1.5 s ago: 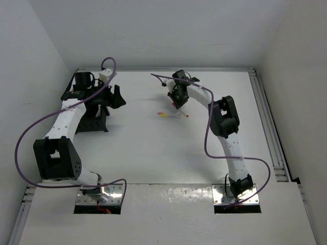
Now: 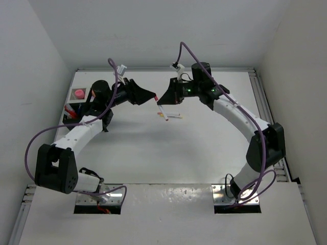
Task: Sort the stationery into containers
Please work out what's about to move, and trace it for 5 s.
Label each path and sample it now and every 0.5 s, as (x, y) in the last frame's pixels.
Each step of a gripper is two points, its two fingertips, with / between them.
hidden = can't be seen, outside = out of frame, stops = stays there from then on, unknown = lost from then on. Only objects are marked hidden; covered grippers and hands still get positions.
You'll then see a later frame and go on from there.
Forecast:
white marker with red cap: (161, 109) (145, 102) (128, 96) (106, 96) (86, 104) (92, 116) stops
white marker with yellow cap: (171, 116) (171, 116) (171, 116) (171, 116) (171, 116) (171, 116) (170, 116) (167, 116) (167, 116) (165, 117) (161, 121)
robot's left gripper: (150, 91)/(156, 93) (154, 94)/(155, 94) (149, 92)/(150, 92) (83, 78)/(85, 78) (80, 90)/(83, 90) (81, 94)/(96, 94) (85, 94)/(101, 94) stops
robot's right gripper: (158, 102)/(158, 102) (156, 103)/(156, 103) (154, 104)/(158, 103) (172, 110)/(178, 108) (178, 117)/(182, 115) (176, 121)/(180, 117) (178, 122)/(183, 117) (177, 122)/(181, 117) (173, 120)/(177, 115) (168, 119)/(171, 115) (164, 122)/(164, 121)

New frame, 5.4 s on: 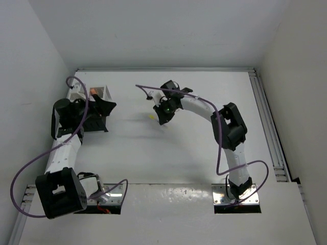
white marker with yellow cap: (158, 122) (144, 113) (136, 119) (135, 120) hidden (87, 110) (89, 110) (90, 111) (90, 111) hidden (90, 111)
white marker with salmon cap: hidden (168, 112) (168, 112) (168, 112) (168, 112) (168, 112) (168, 112) (169, 114) (170, 127) (161, 125) (143, 117)
robot's left gripper: (104, 103)/(116, 103) (125, 110)/(133, 109) (130, 108)/(133, 107) (120, 98)/(121, 98) (81, 85)/(83, 85) (77, 99)/(95, 97) (79, 100)/(97, 98) (82, 101)/(99, 99) (88, 97)/(105, 98) (114, 113)/(124, 114) (127, 110)/(134, 112)
robot's right gripper: (161, 124)/(161, 123) (143, 116)/(143, 115) (137, 121)/(137, 121) (135, 120)/(140, 116) (158, 111)/(164, 104) (168, 120)/(172, 108) (169, 118)/(171, 106) (169, 118)/(170, 113) (175, 128)/(175, 127) (161, 120)/(162, 120) (146, 121)/(147, 121)

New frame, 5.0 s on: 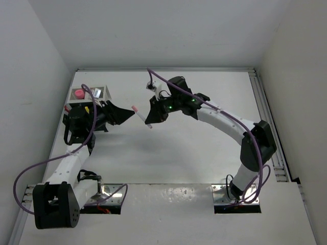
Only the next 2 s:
white marker with salmon cap: (142, 117) (134, 122) (108, 114) (86, 107) (91, 114)
robot's left gripper: (127, 110)/(134, 111) (132, 109)/(132, 109) (95, 88)/(97, 88) (82, 94)/(84, 94) (83, 101)/(100, 101)
robot's right gripper: (145, 122)/(146, 121) (137, 125)/(137, 125) (148, 114)/(155, 109) (167, 117)/(174, 113) (173, 117)/(180, 113)

